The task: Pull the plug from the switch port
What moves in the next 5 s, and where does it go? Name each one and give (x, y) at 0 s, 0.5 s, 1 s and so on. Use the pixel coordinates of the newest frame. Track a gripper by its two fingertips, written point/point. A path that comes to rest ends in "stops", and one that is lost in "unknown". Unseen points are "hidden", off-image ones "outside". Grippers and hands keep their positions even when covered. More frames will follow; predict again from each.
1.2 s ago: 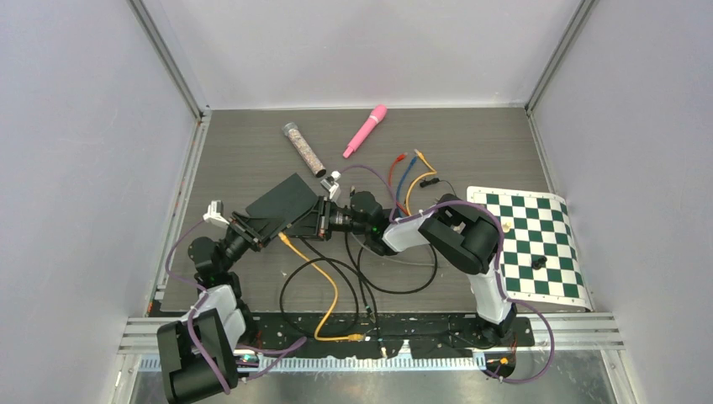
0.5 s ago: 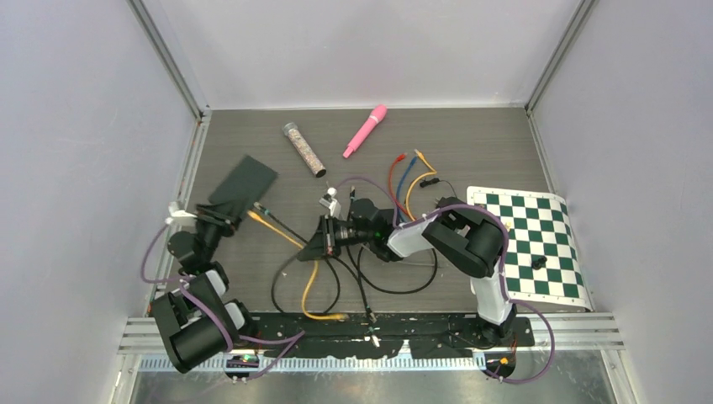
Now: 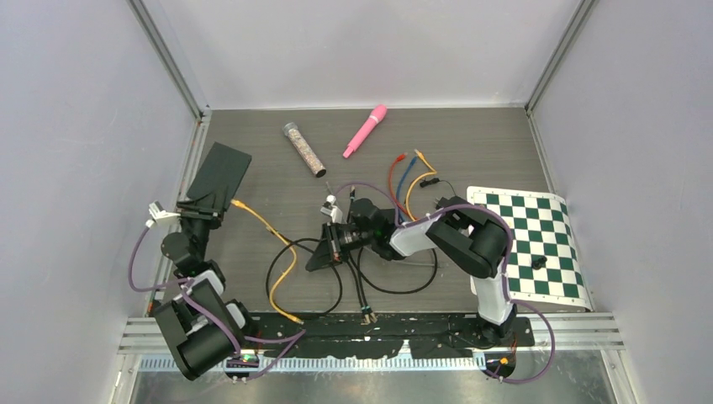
black network switch: (219, 176) (238, 195) (254, 205) (269, 209) (273, 207) (277, 206) stops
yellow ethernet cable: (278, 260) (301, 273) (306, 280) (315, 288) stops
black ethernet cable: (311, 273) (317, 249) (317, 259) (319, 270) (322, 271) stops
robot's left gripper: (224, 188)/(223, 185) (241, 209)/(242, 205) (254, 219)/(254, 215) (269, 221)/(269, 217) (274, 221)/(275, 217) (278, 218)/(279, 214) stops
robot's right gripper: (308, 268)/(308, 268) (322, 214)/(328, 214) (324, 225)/(333, 224) (307, 230)/(319, 230) (325, 210)/(341, 209) (284, 235)/(292, 241) (283, 234)/(287, 238) (279, 234)/(283, 238) stops

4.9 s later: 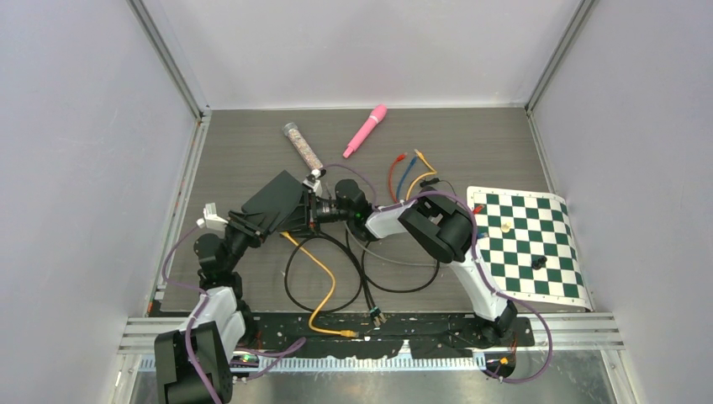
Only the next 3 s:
black network switch: (274, 201) (274, 202) (280, 207) (281, 214) (279, 222) stops
yellow ethernet cable: (320, 287) (320, 287) (329, 293) (334, 294) (337, 293) stops
robot's left gripper: (277, 214)/(277, 210) (276, 214)/(277, 210) (280, 218)/(281, 214) (278, 218)/(279, 213) (277, 232)/(278, 226) (275, 243)/(282, 224) (259, 251)/(273, 227)
robot's right gripper: (277, 230)/(280, 235) (278, 232)/(279, 234) (284, 237)/(285, 238) (301, 249)/(302, 250) (307, 238)/(308, 238) (310, 241)/(318, 242) (311, 231)/(326, 230)

